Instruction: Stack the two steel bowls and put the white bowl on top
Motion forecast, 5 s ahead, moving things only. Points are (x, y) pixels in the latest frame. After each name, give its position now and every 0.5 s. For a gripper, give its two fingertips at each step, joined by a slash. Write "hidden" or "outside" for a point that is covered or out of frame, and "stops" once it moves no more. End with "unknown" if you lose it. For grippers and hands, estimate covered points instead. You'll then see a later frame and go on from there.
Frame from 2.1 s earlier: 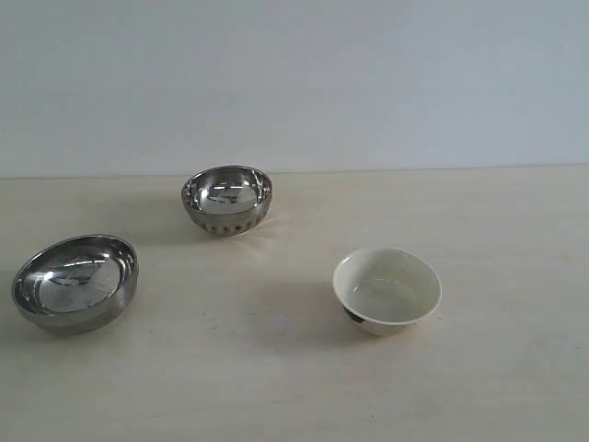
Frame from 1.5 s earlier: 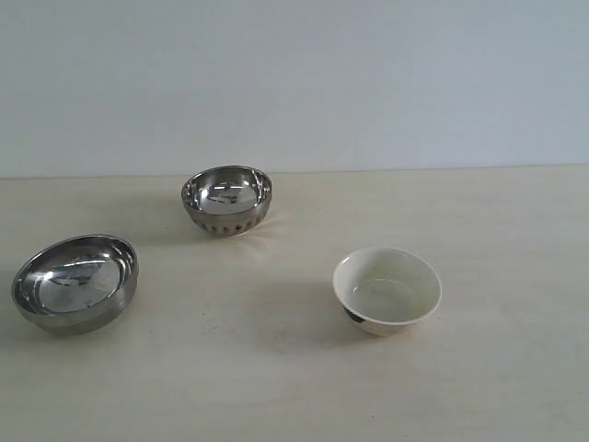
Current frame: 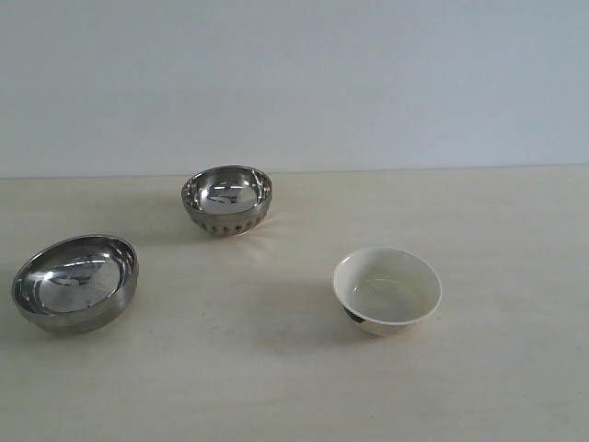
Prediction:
robot's left gripper: outside outside (75, 256)/(78, 255) (73, 253)/(77, 252) (69, 248)/(72, 247) (55, 236)/(59, 235) (45, 227)/(49, 226) (30, 210)/(34, 209) (50, 222)/(53, 221) (51, 223)/(54, 222) (59, 230)/(63, 228)
robot's right gripper: outside outside outside outside outside outside outside (476, 28)/(476, 28) outside outside outside

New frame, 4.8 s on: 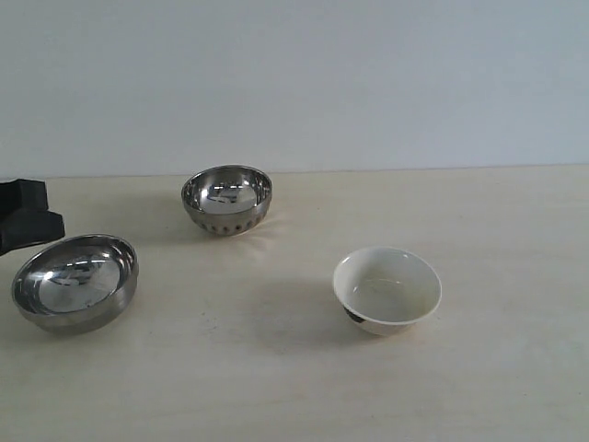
plain steel bowl: (75, 284) (75, 284) (75, 284) (75, 284) (75, 284) (75, 284) (75, 284) (75, 284) (75, 284) (77, 278) (156, 290)
robot's left gripper: (56, 227)/(60, 226) (62, 231)/(65, 230) (57, 227)/(60, 226) (57, 212)/(61, 211) (56, 223)/(59, 222) (43, 218)/(47, 218) (60, 238)/(89, 233) (106, 290)/(148, 288) (118, 293)/(151, 296) (135, 290)/(145, 292) (208, 310)/(216, 314)
robot's right gripper: outside outside outside outside (299, 75)/(325, 82) (300, 81)/(326, 86) (301, 81)/(327, 85) (334, 74)/(360, 77) (328, 76)/(353, 80) stops

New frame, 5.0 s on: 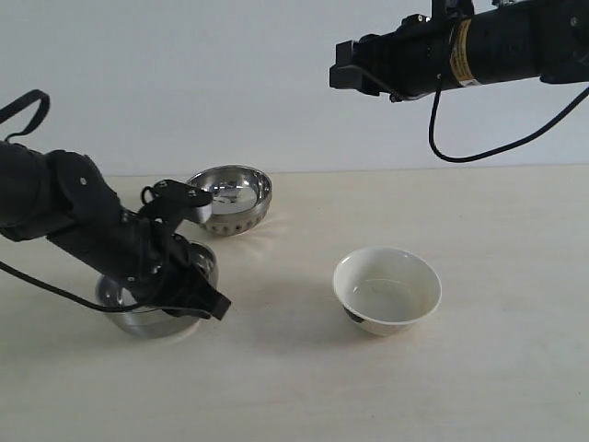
plain steel bowl: (156, 290) (181, 300) (198, 310) (202, 312) (209, 313) stops
robot's left gripper: (208, 310)/(216, 314) (234, 326)/(239, 329) (250, 340)/(255, 343) (254, 343)/(260, 347) (256, 341)/(268, 350) (249, 339)/(275, 356) (229, 266)/(257, 281) (181, 186)/(212, 202) stops
robot's right gripper: (328, 76)/(353, 80) (337, 88)/(363, 91) (337, 88)/(363, 91) (332, 90)/(357, 94) (332, 90)/(357, 94) (330, 91)/(355, 95) (333, 103)/(359, 105) (301, 120)/(327, 117) (298, 113)/(325, 112) (343, 93)/(372, 86) (333, 76)/(363, 68)

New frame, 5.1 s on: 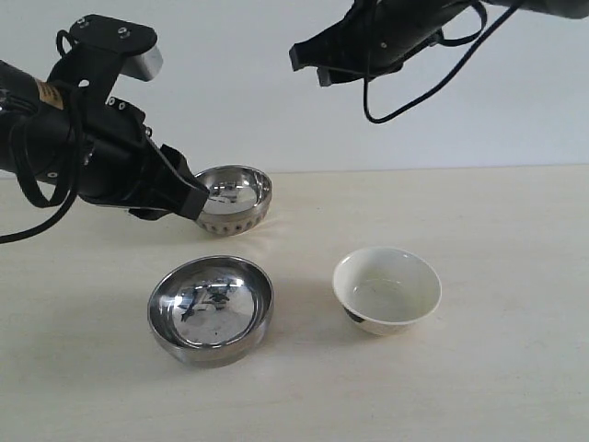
dimpled steel bowl: (226, 200) (226, 200) (226, 200) (227, 201) (228, 204) (229, 203) (228, 199) (227, 196) (223, 195) (217, 197) (214, 199)
robot's left gripper: (181, 186)/(212, 202) (181, 186)/(212, 202) (182, 179)/(213, 195) (179, 186)/(210, 203) (182, 203)/(212, 219) (179, 204)/(208, 222) (177, 203)/(206, 222) (177, 203)/(206, 222) (124, 195)/(155, 209) (113, 188)/(145, 201) (113, 188)/(145, 201)
robot's right gripper: (322, 78)/(351, 73) (276, 160)/(301, 157) (256, 176)/(280, 174) (257, 188)/(280, 186) (258, 204)/(282, 202) (269, 205)/(269, 205) (268, 195)/(268, 195) (267, 179)/(267, 179) (272, 170)/(273, 170) (269, 158)/(269, 158) (259, 167)/(259, 167)

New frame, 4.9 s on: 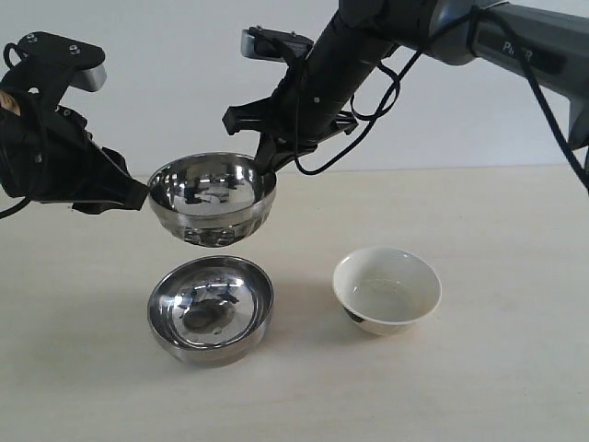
dimpled steel bowl: (212, 199) (221, 201) (213, 227) (193, 280) (203, 300) (206, 305) stops
white bowl: (387, 290) (387, 290) (387, 290) (387, 290) (387, 290) (387, 290) (387, 290) (387, 290) (387, 290) (385, 288) (381, 277)
robot's left gripper: (113, 188)/(145, 201) (113, 188)/(145, 200) (113, 188)/(145, 200) (113, 188)/(146, 200) (113, 188)/(146, 200) (114, 188)/(146, 200) (114, 192)/(147, 203) (84, 212)/(119, 217) (85, 218)/(121, 222) (90, 198)/(125, 202) (91, 197)/(125, 201)
robot's right gripper: (260, 168)/(260, 168) (264, 156)/(265, 156) (266, 200)/(266, 200) (245, 248)/(245, 247) (250, 263)/(251, 263) (243, 266)/(262, 262) (330, 211)/(357, 203) (414, 257)/(440, 253) (411, 263)/(437, 259) (418, 288)/(425, 287) (417, 282)/(418, 282)

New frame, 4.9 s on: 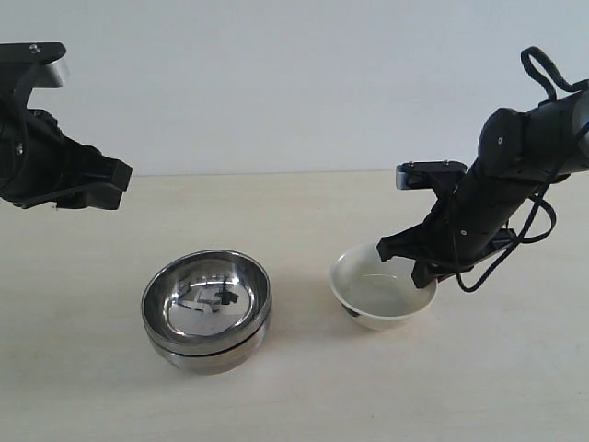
white bowl: (383, 285) (374, 242) (288, 219) (242, 263) (204, 298) (205, 304) stops
robot's left gripper: (91, 197)/(125, 201) (90, 199)/(125, 202) (85, 210)/(120, 214) (82, 217)/(117, 222) (82, 217)/(117, 222) (82, 217)/(117, 222) (82, 217)/(117, 222) (82, 217)/(117, 222) (82, 217)/(117, 222) (73, 260)/(108, 266) (65, 339)/(94, 342)
robot's right gripper: (418, 283)/(419, 283) (411, 229)/(411, 229) (333, 205)/(333, 205) (243, 271)/(243, 271) (248, 272)/(248, 272) (239, 274)/(256, 273) (240, 272)/(261, 269) (253, 273)/(254, 273) (253, 291)/(253, 291) (249, 259)/(249, 259) (282, 210)/(282, 210)

